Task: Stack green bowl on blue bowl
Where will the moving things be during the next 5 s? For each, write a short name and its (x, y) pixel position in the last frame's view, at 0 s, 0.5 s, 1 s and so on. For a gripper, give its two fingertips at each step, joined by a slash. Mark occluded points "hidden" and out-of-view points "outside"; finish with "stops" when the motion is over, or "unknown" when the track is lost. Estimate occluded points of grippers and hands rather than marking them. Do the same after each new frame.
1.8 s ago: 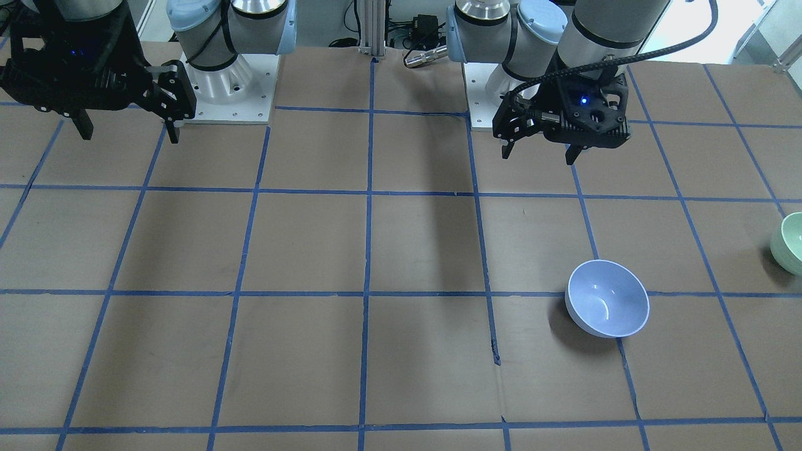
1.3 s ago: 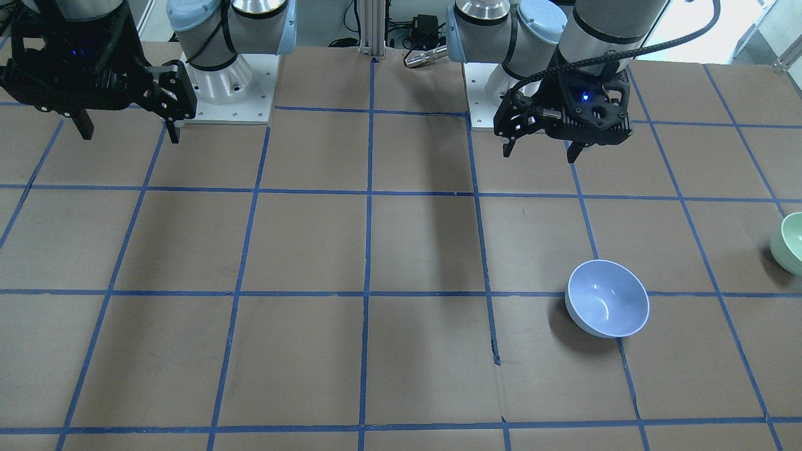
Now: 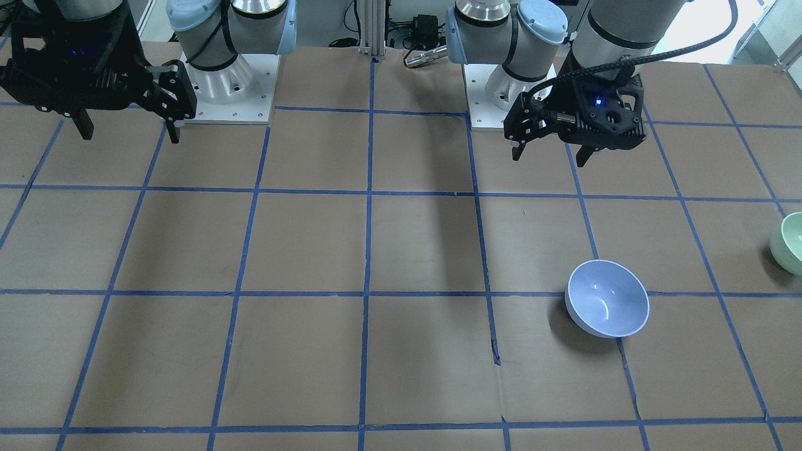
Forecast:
robot's left gripper: (575, 164)/(516, 158) (614, 172)/(555, 162) (689, 182)/(630, 164) (747, 185)/(691, 158) outside/(767, 145) outside/(791, 148) outside outside/(801, 179) outside/(800, 193) outside/(790, 204) outside/(785, 206)

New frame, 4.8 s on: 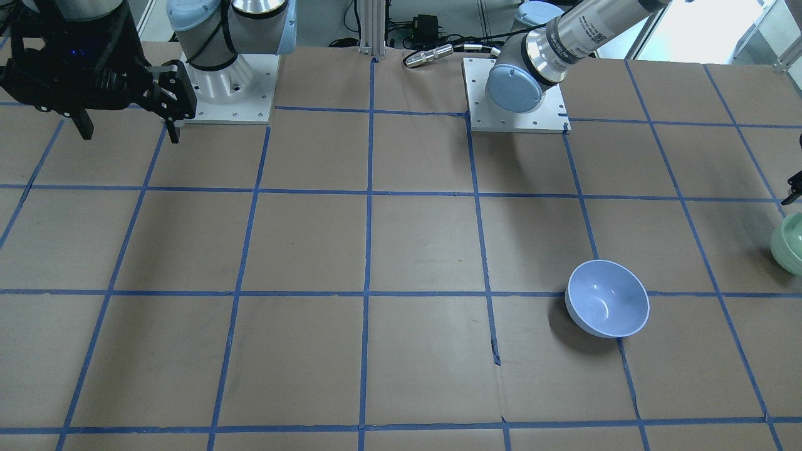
green bowl: (801, 244) (801, 244) (801, 244) (801, 244) (801, 244) (801, 244) (801, 245) (801, 245) (775, 261) (738, 282) (701, 304)
robot's left gripper: outside/(787, 206) outside/(784, 207) outside/(784, 212) (795, 233)/(787, 223) (791, 229)/(789, 226) (791, 228)/(789, 224) (791, 225)/(789, 222) (799, 221)/(798, 219) outside (799, 251)/(797, 249) (700, 270)/(698, 267)

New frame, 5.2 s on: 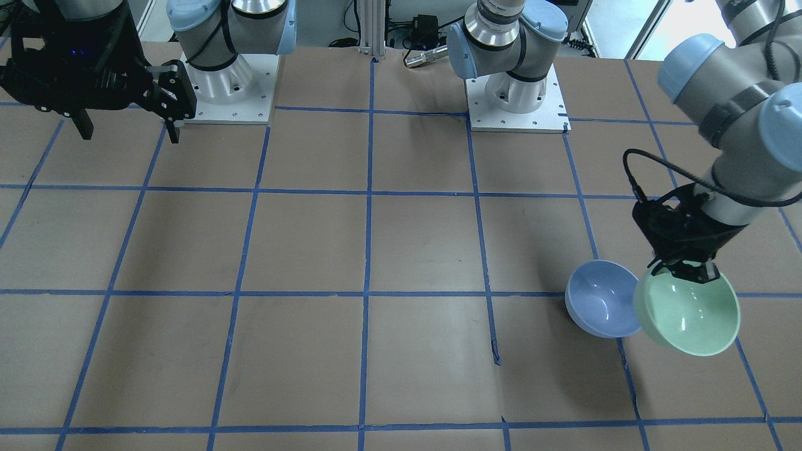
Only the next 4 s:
green bowl: (687, 312) (657, 306) (627, 299) (612, 295) stops
robot's left gripper: (659, 272)/(657, 269) (611, 270)/(609, 267) (603, 261)/(602, 258) (600, 260)/(591, 246) (609, 257)/(575, 218) (601, 216)/(547, 192) (588, 169)/(530, 165) (570, 156)/(513, 154) (569, 156)/(512, 155)

